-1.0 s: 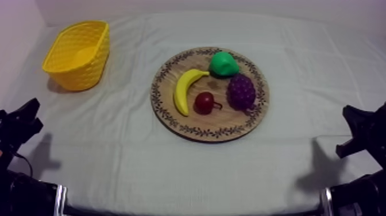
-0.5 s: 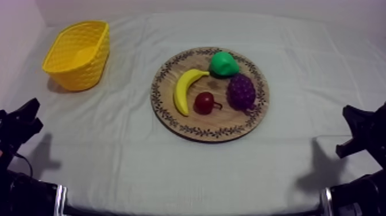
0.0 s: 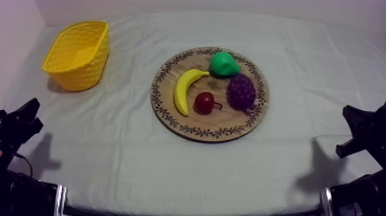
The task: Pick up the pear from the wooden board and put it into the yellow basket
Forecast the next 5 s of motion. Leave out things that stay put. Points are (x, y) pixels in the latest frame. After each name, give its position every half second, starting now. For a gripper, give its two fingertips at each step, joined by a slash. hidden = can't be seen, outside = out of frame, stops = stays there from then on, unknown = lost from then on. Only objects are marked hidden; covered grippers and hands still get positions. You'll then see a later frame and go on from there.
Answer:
robot's left gripper: (32, 102)/(32, 102) (33, 101)/(33, 101) (15, 58)/(15, 58) outside outside outside/(203, 0) (208, 21)/(225, 49) (213, 32)/(229, 65) (216, 48)/(228, 79) (214, 56)/(224, 82) (216, 64)/(223, 85)

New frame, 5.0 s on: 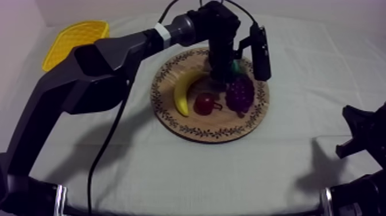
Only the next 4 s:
green toy pear: (225, 66) hidden hidden (66, 14) (70, 66) (86, 55) stops
robot's left gripper: (216, 64)/(223, 85) (205, 42)/(216, 61) outside/(138, 9) (57, 8)/(78, 11) (45, 38)/(76, 38) (33, 35)/(51, 33) (26, 73)/(27, 73) (32, 104)/(32, 104) (30, 102)/(30, 102)

